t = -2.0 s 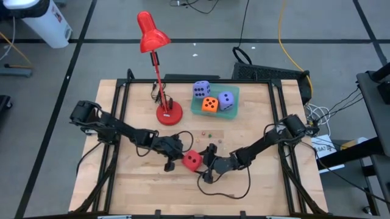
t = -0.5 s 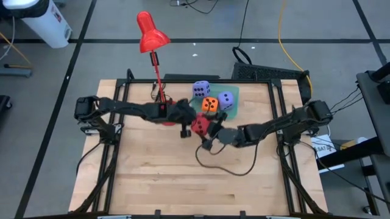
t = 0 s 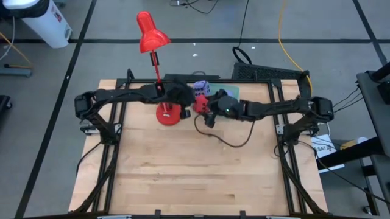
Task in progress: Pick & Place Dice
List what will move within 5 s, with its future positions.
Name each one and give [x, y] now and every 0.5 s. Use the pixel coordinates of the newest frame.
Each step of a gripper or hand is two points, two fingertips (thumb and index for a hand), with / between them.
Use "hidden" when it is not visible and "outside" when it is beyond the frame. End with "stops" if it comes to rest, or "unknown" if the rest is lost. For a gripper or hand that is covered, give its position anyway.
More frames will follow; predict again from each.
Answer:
large red die: [202, 104] [179, 101] [180, 82] [181, 88] [183, 94] [183, 94] [183, 95] [183, 97] [182, 109] [182, 123] [186, 133]
human hand: outside outside outside outside outside [204, 218]/[211, 210] [186, 212]/[191, 193] [186, 215]/[192, 201] outside outside outside
robot's left gripper: [197, 102]/[197, 103] [195, 94]/[195, 94] [176, 96]/[176, 96] [153, 113]/[153, 113] [146, 113]/[146, 113] [152, 115]/[152, 116] stops
robot's right gripper: [199, 109]/[205, 96] [203, 96]/[211, 85] [201, 101]/[208, 89] [198, 108]/[204, 95] [198, 105]/[202, 91] [193, 87]/[194, 72] [178, 81]/[180, 66] [180, 88]/[182, 78] [183, 105]/[183, 99] [184, 119]/[184, 114] [181, 134]/[180, 128]

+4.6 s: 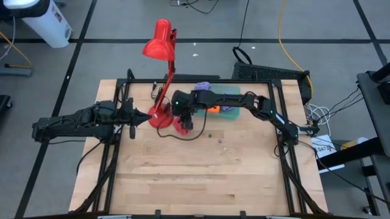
large red die: [182, 125] [186, 135] [189, 140] stops
tiny yellow die: [198, 141] hidden hidden hidden hidden hidden [206, 144] stops
robot's right gripper: [184, 123]/[184, 118] [180, 135]/[178, 128] [190, 145]/[181, 130] [193, 143]/[185, 130] [192, 144]/[183, 131] [192, 149]/[182, 136] [185, 144]/[183, 129] [187, 142]/[187, 127] [187, 147]/[188, 132] [184, 146]/[184, 133] [185, 143]/[185, 131]

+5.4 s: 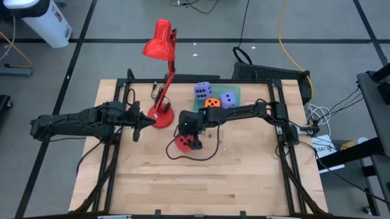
large red die: [185, 142] [184, 143] [183, 143] [183, 142] [183, 142] [183, 142] [185, 142] [189, 138] [193, 136] [196, 133] [207, 121]
robot's right gripper: [185, 144]/[183, 129] [187, 147]/[178, 132] [189, 147]/[179, 134] [185, 147]/[176, 133] [185, 148]/[176, 135] [188, 147]/[180, 135] [191, 146]/[186, 134] [197, 146]/[194, 134] [196, 148]/[193, 135] [193, 144]/[189, 130] [202, 124]/[201, 108]

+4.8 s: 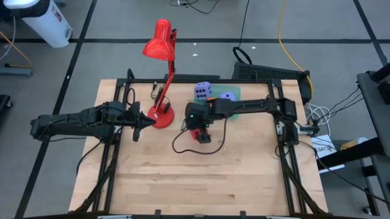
large red die: [199, 131] [219, 106] [220, 102] [218, 104] [217, 107] [216, 109] [210, 111] [194, 113] [179, 116] stops
teal tray: [217, 101] [217, 101] [215, 104] [215, 106] [215, 108] stops
large purple die: [203, 91] [203, 91] [202, 93] [202, 95] [203, 97] [203, 98] stops
large purple die: [228, 102] [228, 102] [226, 105] [226, 107] [227, 108] [227, 110] stops
large orange die: [212, 106] [212, 106] [210, 109] [210, 111] [210, 113] [211, 114] stops
robot's left gripper: [156, 121]/[156, 122] [156, 120]/[156, 121] [157, 120]/[157, 120] [178, 117]/[178, 117] [201, 109]/[201, 109] [215, 107]/[215, 107] [215, 105]/[215, 105] [211, 111]/[211, 111] [204, 112]/[204, 112] [176, 118]/[176, 118] [166, 117]/[166, 117]
robot's right gripper: [194, 138]/[191, 122] [214, 104]/[217, 88] [212, 106]/[214, 92] [212, 111]/[214, 96] [211, 114]/[211, 100] [214, 116]/[213, 102] [206, 113]/[205, 98] [200, 115]/[199, 100] [205, 117]/[207, 104] [197, 122]/[197, 107] [187, 119]/[188, 108]

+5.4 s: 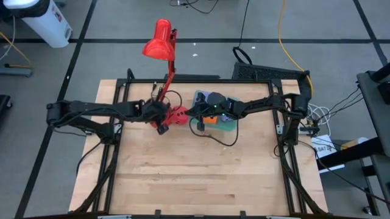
large red die: [179, 116] [179, 117] [179, 119] [180, 119] [180, 120] [181, 124] [180, 125] [179, 125] [179, 125] [180, 126] [183, 128]
robot's left gripper: [166, 116]/[166, 116] [173, 118]/[173, 118] [172, 131]/[172, 131] [169, 110]/[169, 110] [174, 110]/[174, 110] [177, 123]/[177, 123] [176, 126]/[176, 126] [175, 121]/[175, 121] [161, 117]/[161, 117] [169, 121]/[169, 121] [176, 132]/[176, 132]
robot's right gripper: [184, 112]/[184, 112] [185, 114]/[185, 114] [186, 118]/[186, 118] [185, 121]/[185, 121] [185, 128]/[185, 128] [187, 131]/[187, 131] stops

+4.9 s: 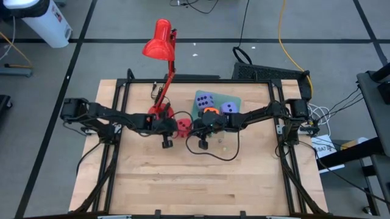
large red die: [183, 128] [184, 129] [184, 129] [185, 130] [186, 133] [187, 136] [188, 135] [188, 131] [194, 125] [204, 119] [212, 114]
robot's left gripper: [176, 130]/[176, 130] [176, 132]/[176, 132] [176, 117]/[176, 117] [180, 126]/[180, 126] [179, 138]/[179, 138] [179, 137]/[179, 137] [181, 135]/[181, 135] [184, 126]/[184, 126] [188, 115]/[188, 115] [196, 107]/[196, 107] [217, 110]/[217, 110]
robot's right gripper: [188, 133]/[188, 133] [188, 134]/[188, 134] [190, 138]/[190, 138] [192, 140]/[192, 140] [198, 144]/[198, 144] [195, 138]/[195, 138] [195, 135]/[195, 135] [190, 135]/[190, 135] [191, 123]/[191, 123] [195, 115]/[195, 115] [210, 117]/[210, 117]

